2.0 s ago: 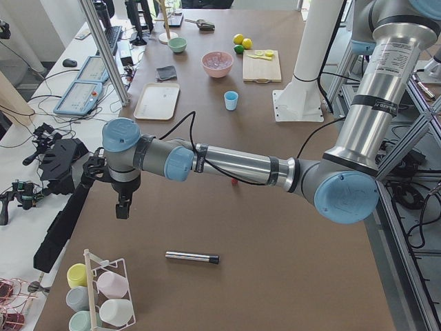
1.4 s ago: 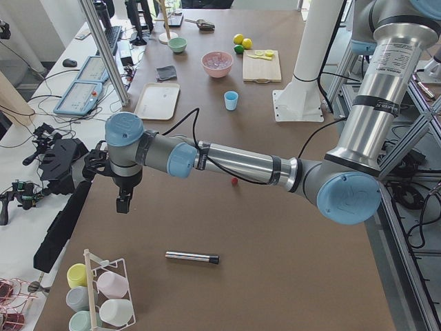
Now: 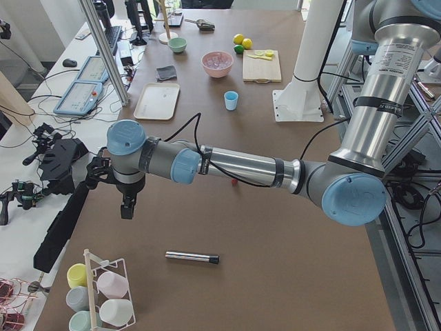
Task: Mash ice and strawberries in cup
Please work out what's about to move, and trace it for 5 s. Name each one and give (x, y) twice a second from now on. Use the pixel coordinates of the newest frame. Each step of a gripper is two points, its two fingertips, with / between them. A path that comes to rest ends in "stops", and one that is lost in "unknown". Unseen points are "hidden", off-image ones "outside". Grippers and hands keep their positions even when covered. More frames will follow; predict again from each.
robot's left gripper: (130, 216)/(136, 190) (130, 212)/(136, 187) (128, 208)/(135, 183) (129, 206)/(136, 181) (129, 206)/(136, 182) (130, 203)/(137, 179) (130, 199)/(137, 176) stops
robot's right gripper: outside outside outside outside (201, 6)/(199, 2) (197, 25)/(196, 18) (201, 36)/(201, 31) (209, 49)/(209, 43) (216, 57)/(216, 51) (219, 61)/(219, 55) (220, 64)/(220, 57)

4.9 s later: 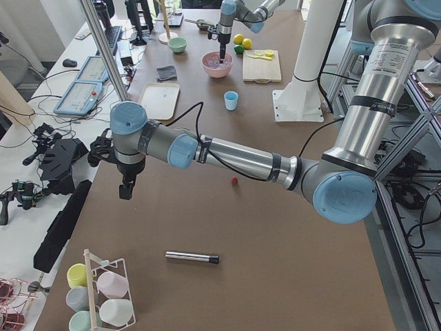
clear ice cube: (220, 66) (220, 66) (220, 66) (220, 66) (220, 66) (220, 66) (220, 66) (218, 62) (216, 57) (218, 62) (219, 68)
robot's left gripper: (128, 197)/(136, 174) (129, 198)/(137, 174) (130, 199)/(138, 176) (130, 200)/(138, 176) (130, 200)/(138, 176) (131, 202)/(138, 178) (131, 204)/(139, 180) (132, 205)/(139, 181) (131, 201)/(138, 177) (128, 195)/(136, 171) (123, 186)/(133, 164)
robot's right gripper: (220, 64)/(220, 57) (220, 65)/(220, 57) (219, 65)/(220, 58) (217, 65)/(219, 57) (216, 65)/(218, 58) (218, 68)/(220, 60) (218, 68)/(219, 64) (219, 66)/(219, 61) (215, 59)/(216, 56) (211, 59)/(211, 56) (214, 68)/(213, 64)

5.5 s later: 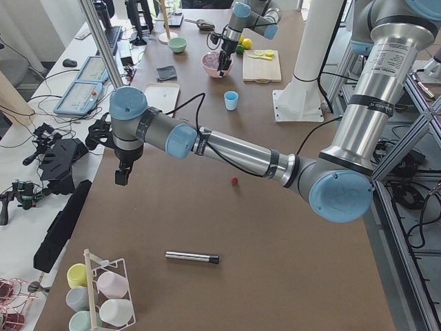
clear ice cube: (221, 74) (226, 80) (228, 85) (230, 89) (232, 93) hidden hidden hidden hidden hidden hidden
robot's left gripper: (125, 183)/(134, 160) (128, 181)/(137, 158) (128, 181)/(137, 158) (128, 182)/(138, 159) (129, 182)/(138, 159) (129, 182)/(138, 159) (129, 182)/(138, 159) (128, 181)/(138, 158) (125, 175)/(135, 152) (128, 169)/(138, 147) (129, 162)/(140, 140)
robot's right gripper: (220, 77)/(218, 73) (226, 84)/(223, 80) (227, 90)/(224, 85) (229, 93)/(225, 88) (231, 95)/(228, 90) (231, 94)/(227, 90) (232, 94)/(227, 89) (230, 89)/(223, 82) (220, 75)/(214, 69) (209, 62)/(205, 56) (205, 50)/(202, 43)

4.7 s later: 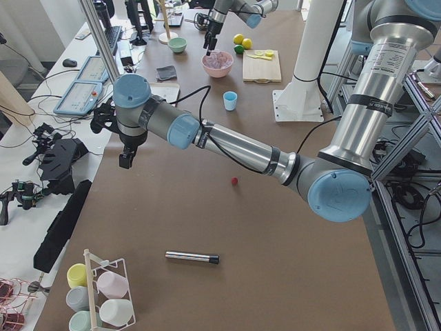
robot's left gripper: (129, 166)/(139, 143) (129, 160)/(140, 138) stops
robot's right gripper: (207, 56)/(204, 49) (205, 46)/(203, 38) (208, 43)/(206, 34) (211, 45)/(208, 37) (213, 50)/(210, 41) (214, 52)/(212, 43) (215, 53)/(213, 46) (216, 54)/(214, 48) stops

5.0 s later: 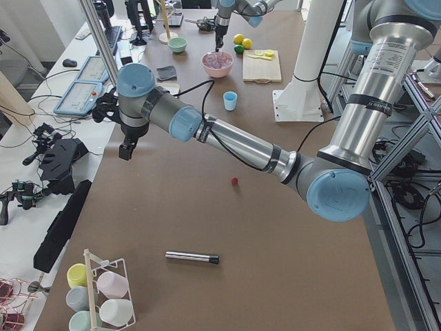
robot's right gripper: (216, 52)/(216, 51) (215, 51)/(215, 51) (216, 51)/(215, 49) (216, 56)/(214, 48) (213, 59)/(212, 51) stops

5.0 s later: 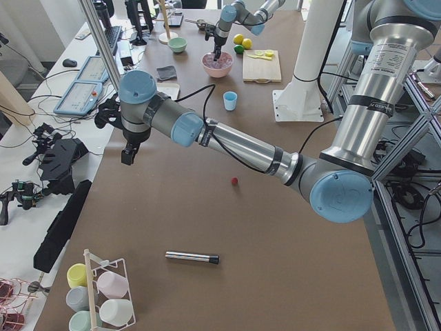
clear ice cube: (216, 61) (216, 61) (214, 60) (212, 57) (210, 55) (210, 57) (211, 61) (212, 65) (216, 71) (218, 77) (222, 82)
robot's left gripper: (130, 162)/(142, 140) (130, 161)/(141, 140) (130, 162)/(141, 140) (130, 160)/(142, 138) (131, 160)/(142, 138) (130, 158)/(141, 136) (129, 155)/(141, 134) stops
robot's right gripper: (214, 61)/(214, 54) (215, 61)/(215, 58) (215, 59)/(215, 56) (213, 53)/(213, 51) (209, 53)/(209, 50) (210, 56)/(210, 54) (214, 63)/(212, 61) (217, 71)/(216, 68) (221, 76)/(219, 73) (222, 80)/(219, 77) (224, 83)/(222, 81)

